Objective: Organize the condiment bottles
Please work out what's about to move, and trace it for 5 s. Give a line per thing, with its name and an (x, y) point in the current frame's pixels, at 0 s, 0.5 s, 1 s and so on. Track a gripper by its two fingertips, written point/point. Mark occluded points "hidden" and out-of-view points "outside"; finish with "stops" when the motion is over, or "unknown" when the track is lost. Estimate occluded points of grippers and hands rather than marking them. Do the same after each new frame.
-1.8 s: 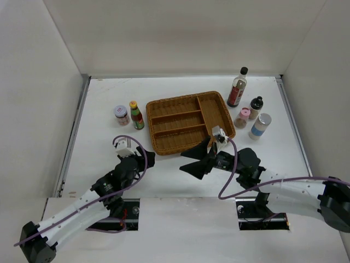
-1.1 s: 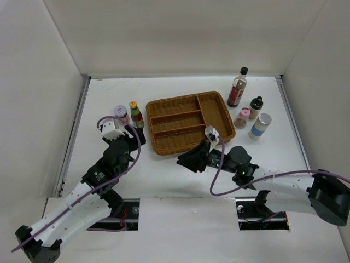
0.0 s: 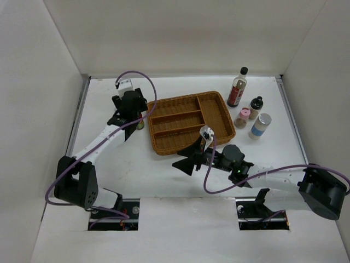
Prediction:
yellow-capped sauce bottle: (137, 116) (137, 116) (142, 107) (149, 101) (157, 101) (162, 103) stops
robot's left gripper: (127, 105)/(140, 102) (131, 104)/(137, 102) (128, 100)/(135, 98) (142, 82)/(149, 81) (154, 89)/(161, 88) (153, 90)/(166, 88) (130, 93)/(145, 88) (114, 114)/(129, 107) (114, 113)/(126, 107) (114, 118)/(125, 113) (139, 115)/(151, 111)
robot's right gripper: (172, 164)/(177, 153) (172, 164)/(176, 152) (172, 162)/(177, 151) (172, 160)/(178, 150) (172, 159)/(178, 148) (174, 156)/(180, 145) stops

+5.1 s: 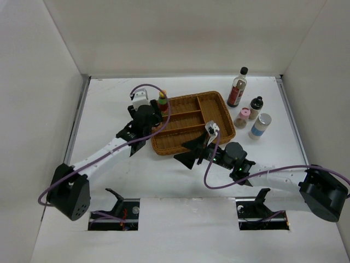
silver-lidded jar with blue label: (260, 127) (260, 127) (260, 127) (260, 127) (260, 127) (260, 127) (260, 127) (252, 126) (187, 129) (166, 136) (165, 136)
robot's left gripper: (144, 113)/(157, 110) (153, 111)/(165, 109) (157, 117)/(168, 116) (154, 115)/(170, 113) (130, 126)/(148, 120) (121, 141)/(136, 132) (127, 142)/(142, 134) stops
robot's right gripper: (174, 155)/(181, 144) (174, 155)/(181, 144) (175, 153)/(182, 143) (177, 150)/(182, 143) (185, 139)/(187, 138) (250, 105)/(269, 113) (256, 114)/(274, 123) (254, 118)/(267, 124) (184, 118)/(198, 116) (158, 130)/(171, 126) (153, 131)/(171, 123)

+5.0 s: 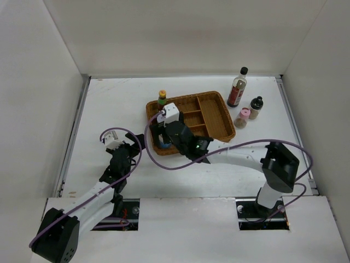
tall glass bottle with red label: (237, 88) (237, 88) (237, 88) (237, 88) (236, 83) (218, 83) (213, 86) (213, 90) stops
robot's right gripper: (153, 131)/(171, 123) (229, 73)/(249, 79) (235, 66)/(253, 70) (241, 69)/(248, 70) (240, 62)/(247, 63) (221, 55)/(229, 55) (213, 67)/(220, 67) (205, 72)/(219, 72) (212, 67)/(232, 69) (242, 101)/(259, 108) (240, 112)/(252, 116)

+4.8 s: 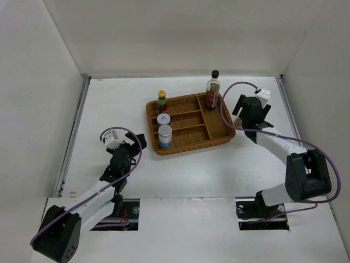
pink-capped spice jar: (242, 118) (236, 110) (230, 103) (216, 108) stops
black-capped spice jar: hidden hidden (255, 108) (255, 108) (255, 108) hidden (250, 110) (231, 118) (221, 123) (219, 125) (219, 125)
robot's right gripper: (240, 107)/(256, 114) (243, 109)/(252, 113) (227, 97)/(237, 99) (214, 104)/(223, 105) (216, 102)/(232, 105) (251, 99)/(267, 108) (252, 102)/(263, 108) (230, 106)/(243, 110) (214, 118)/(230, 120) (228, 117)/(246, 123) (229, 134)/(244, 142)

